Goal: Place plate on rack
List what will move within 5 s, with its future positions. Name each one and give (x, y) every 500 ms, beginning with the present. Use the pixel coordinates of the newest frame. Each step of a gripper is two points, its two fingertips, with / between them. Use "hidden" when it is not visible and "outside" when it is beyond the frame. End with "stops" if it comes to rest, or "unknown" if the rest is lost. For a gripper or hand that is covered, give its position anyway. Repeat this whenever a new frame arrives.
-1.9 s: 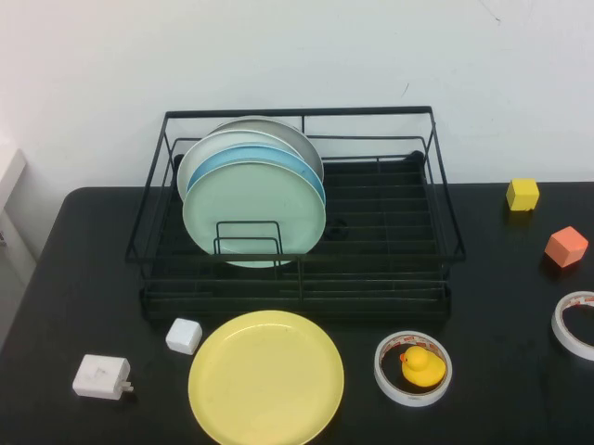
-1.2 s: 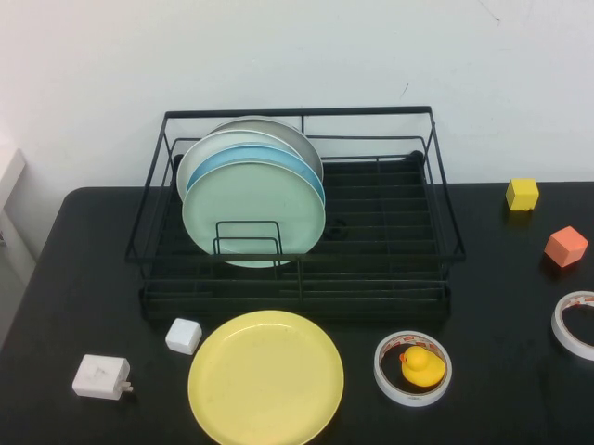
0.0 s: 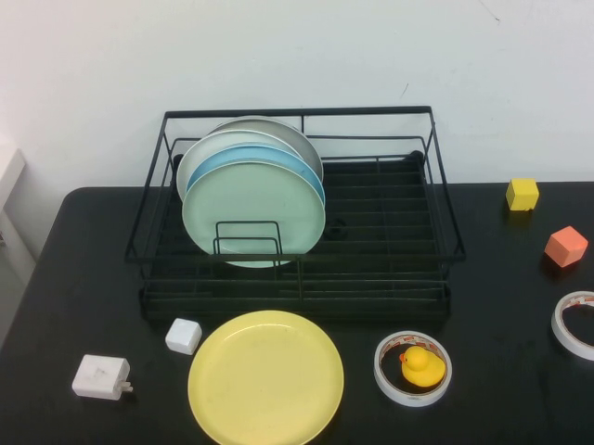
yellow plate: (265, 379) (265, 379) (265, 379) (265, 379) (265, 379) (265, 379) (265, 379) (265, 379) (266, 385) (268, 399) (263, 384)
yellow rubber duck: (422, 367) (422, 367) (422, 367) (422, 367) (422, 367) (422, 367) (422, 367) (421, 366) (418, 360) (415, 352) (414, 349)
robot's left gripper: outside outside outside outside outside (9, 402)/(9, 402) (12, 425)/(12, 425) (14, 429)/(14, 429) (15, 440)/(16, 440) (14, 435)/(14, 435) (50, 384)/(50, 384)
robot's right gripper: outside outside outside outside outside (406, 387)/(406, 387) (309, 385)/(327, 380) (330, 396)/(362, 394) (319, 391)/(346, 392) (343, 378)/(344, 378) (322, 362)/(322, 361)

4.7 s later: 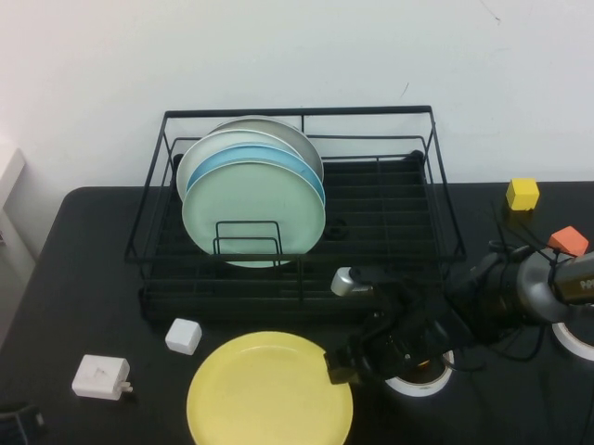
yellow plate: (269, 404) (259, 371) (248, 338) (246, 311) (246, 286) (207, 278) (178, 243) (168, 190) (222, 161) (235, 192) (228, 202)
robot's left gripper: (19, 427)/(19, 427) (70, 361)/(70, 361) (109, 327)/(137, 294) (125, 334)/(155, 304) (116, 331)/(154, 309) (118, 308)/(124, 306) (60, 245)/(69, 246) (54, 177)/(64, 184) (138, 111)/(145, 118) (179, 148)/(183, 155) (179, 157)/(183, 164)
robot's right gripper: (337, 386)/(338, 386) (320, 324)/(321, 324) (321, 264)/(321, 263) (324, 231)/(325, 229) (324, 212)/(325, 211) (297, 204)/(298, 203) (255, 179)/(289, 143) outside outside outside outside

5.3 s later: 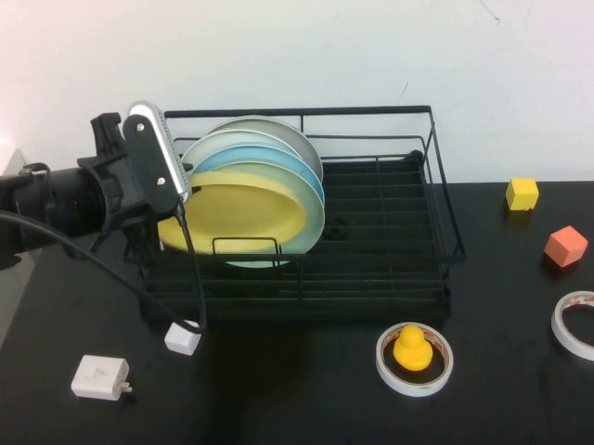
yellow plate: (226, 213) (232, 222) (239, 230) stops
robot's left gripper: (182, 161)/(190, 178) (179, 140)/(200, 176) outside outside (7, 391)/(7, 392) (12, 394)/(12, 394) outside outside outside stops

